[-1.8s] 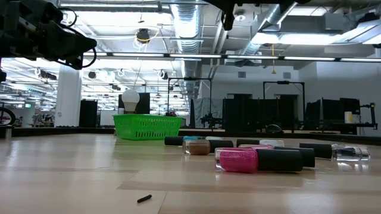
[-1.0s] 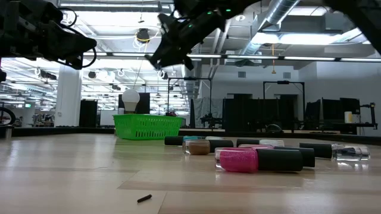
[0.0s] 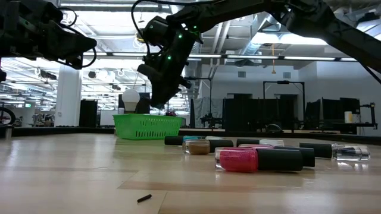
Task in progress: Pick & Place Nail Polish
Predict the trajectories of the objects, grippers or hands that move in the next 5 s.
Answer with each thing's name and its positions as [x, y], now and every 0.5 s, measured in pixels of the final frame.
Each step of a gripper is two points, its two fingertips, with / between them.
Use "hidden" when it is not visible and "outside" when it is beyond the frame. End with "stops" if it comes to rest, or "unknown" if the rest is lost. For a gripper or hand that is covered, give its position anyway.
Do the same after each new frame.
dark nail polish bottle: [158, 106] [159, 119] hidden hidden hidden hidden hidden hidden hidden hidden hidden
robot's right gripper: [153, 106]/[157, 107] [153, 119]/[157, 118] [155, 126]/[160, 125] [155, 127]/[161, 126] [155, 125]/[161, 124] [166, 45]/[174, 56] outside outside outside outside outside

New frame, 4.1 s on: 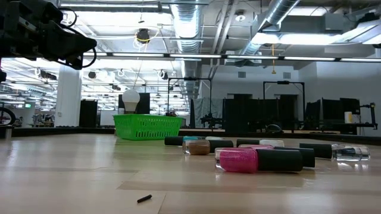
clear nail polish bottle: [335, 152] [335, 152] [335, 152] [335, 152] [335, 152] [335, 152] [324, 139] [295, 105] [251, 74] [170, 80] [142, 103]
robot's left gripper: [95, 41]/[95, 41] [95, 41]/[95, 41] [95, 41]/[95, 41] [95, 40]/[95, 40] [95, 38]/[95, 38] [95, 37]/[95, 37] [95, 36]/[95, 36] [95, 36]/[95, 36] [95, 35]/[95, 35] [95, 33]/[94, 33] [94, 31]/[94, 31]
robot's right gripper: outside outside outside outside/[243, 7] [334, 79]/[323, 93] [343, 166]/[336, 160] [338, 166]/[337, 164] [329, 135]/[328, 136] [241, 77]/[243, 79] [162, 81]/[165, 83] [137, 103]/[140, 104]

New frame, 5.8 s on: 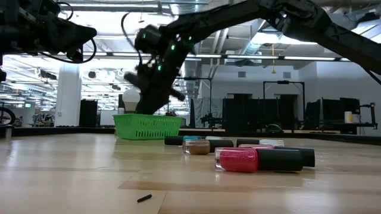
robot's left gripper: [94, 30]/[94, 30] [94, 30]/[94, 30] [94, 30]/[94, 30] [94, 30]/[94, 30] [94, 30]/[94, 30] [96, 33]/[96, 33] [97, 36]/[97, 36] stops
robot's right gripper: [143, 118]/[146, 119] [144, 126]/[148, 127] [140, 121]/[149, 123] [159, 59]/[168, 66] [212, 22]/[216, 32] [242, 68]/[245, 79] [249, 121]/[248, 123] [246, 119]/[244, 122] [251, 142]/[249, 141] [248, 141]/[246, 140] [244, 140]/[243, 139]

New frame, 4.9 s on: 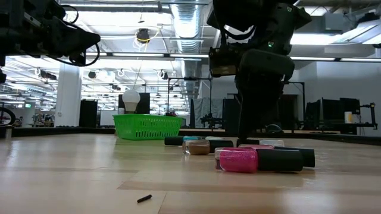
white nail polish bottle: [261, 145] [261, 145] [262, 145] [263, 141] [240, 115] [179, 74] [149, 84] [152, 99] [154, 113] [153, 121] hidden
robot's right gripper: [244, 140]/[243, 139] [249, 156]/[247, 153] [256, 161]/[255, 158] [256, 159]/[256, 159] [228, 114]/[229, 115] [162, 66]/[164, 68] [138, 84]/[140, 85] [144, 94]/[146, 95] [144, 108]/[146, 109] [146, 116]/[149, 117] [149, 118]/[152, 119]

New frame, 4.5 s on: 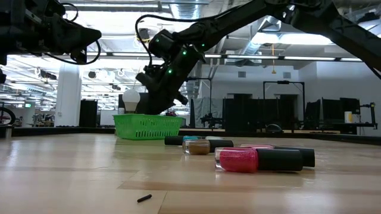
teal nail polish bottle: [182, 141] [182, 141] [182, 141] [182, 141] [182, 141] [182, 141] [182, 141] [182, 141] [182, 141] [179, 141] [161, 141]
robot's left gripper: [99, 33]/[99, 33] [99, 33]/[99, 33] [99, 33]/[99, 33] [99, 33]/[99, 33] [97, 27]/[97, 27] [94, 24]/[94, 24] [95, 44]/[95, 44] stops
robot's right gripper: [146, 116]/[149, 117] [149, 118]/[152, 119] [151, 119]/[154, 119] [150, 119]/[156, 120] [164, 72]/[169, 75] [205, 96]/[211, 99] [213, 110]/[221, 113] [204, 106]/[213, 110] [207, 122]/[216, 124] [208, 132]/[217, 134] [209, 152]/[217, 150]

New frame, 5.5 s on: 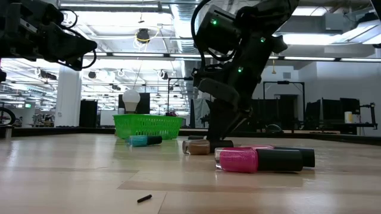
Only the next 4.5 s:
pale green nail polish bottle: [204, 140] [205, 110] hidden hidden [130, 64] [133, 101] [138, 118] hidden hidden hidden
robot's right gripper: [218, 154]/[221, 153] [209, 115]/[212, 117] outside outside [131, 44]/[134, 51] [132, 108]/[137, 110] [142, 119]/[146, 120] [141, 118]/[146, 118] [143, 123]/[149, 123] [135, 103]/[145, 106]

